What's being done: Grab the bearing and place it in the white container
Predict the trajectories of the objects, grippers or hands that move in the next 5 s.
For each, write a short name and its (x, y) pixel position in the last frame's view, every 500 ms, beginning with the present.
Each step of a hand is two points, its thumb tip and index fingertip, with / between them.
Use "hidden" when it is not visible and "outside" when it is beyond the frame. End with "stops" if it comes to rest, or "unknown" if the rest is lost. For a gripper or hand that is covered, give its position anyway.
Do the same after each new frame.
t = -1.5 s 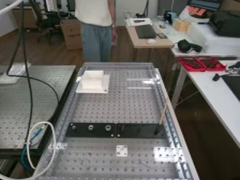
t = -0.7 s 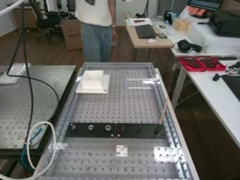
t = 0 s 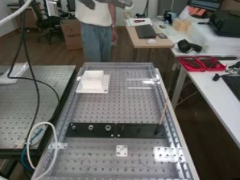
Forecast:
five-fingered robot hand: outside outside (102, 58)/(133, 52) (96, 85)/(126, 79) (91, 109)/(120, 107) (93, 120)/(114, 123) (99, 122)/(114, 123) (104, 124)/(114, 122) (105, 126)/(114, 122) stops
human hand in black glove on the left: outside outside (98, 4)/(105, 6) (97, 12)/(103, 14) (97, 20)/(103, 23) (98, 25)/(105, 28) (100, 26)/(107, 29) (102, 27)/(108, 31) (103, 29)/(109, 32) (103, 30)/(109, 34) (104, 32)/(110, 35)
human hand, bare on the right: (113, 39)/(115, 43) (113, 39)/(115, 43) (114, 39)/(115, 43) (113, 39)/(115, 43) (113, 39)/(114, 43) (113, 39)/(114, 42) (112, 38)/(114, 42) (112, 37)/(113, 41) (112, 36)/(113, 40) (111, 35)/(112, 39) (111, 34)/(112, 38)

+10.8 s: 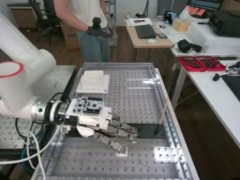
five-fingered robot hand: (107, 128)/(115, 125) (106, 111)/(113, 108) (105, 95)/(112, 92) (105, 78)/(111, 75) (99, 65)/(105, 63) (94, 65)/(100, 63) (93, 70)/(99, 68) (92, 75)/(99, 73) (90, 75)/(101, 70) (97, 48)/(114, 40) (105, 33)/(130, 22)
human hand in black glove on the left: (105, 33)/(112, 36) (104, 25)/(110, 28) (102, 17)/(108, 20) (100, 9)/(106, 12) (96, 7)/(102, 10) (94, 9)/(100, 12) (94, 14)/(99, 17) (93, 17)/(99, 20) (94, 9)/(101, 12) outside outside
human hand, bare on the right: (110, 33)/(112, 37) (110, 35)/(112, 39) (111, 36)/(112, 40) (111, 38)/(113, 42) (111, 38)/(112, 42) (110, 37)/(111, 41) (110, 37)/(111, 41) (111, 37)/(112, 41) (115, 35)/(117, 39) (129, 33)/(136, 34) outside

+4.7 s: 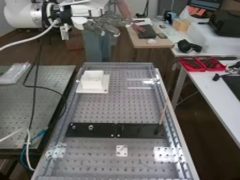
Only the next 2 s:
five-fingered robot hand: (101, 32)/(122, 22) (107, 34)/(136, 22) (114, 36)/(150, 21) (114, 35)/(152, 20) (114, 38)/(153, 24)
human hand, bare on the right: (137, 32)/(146, 31) outside outside outside (116, 37)/(119, 40)

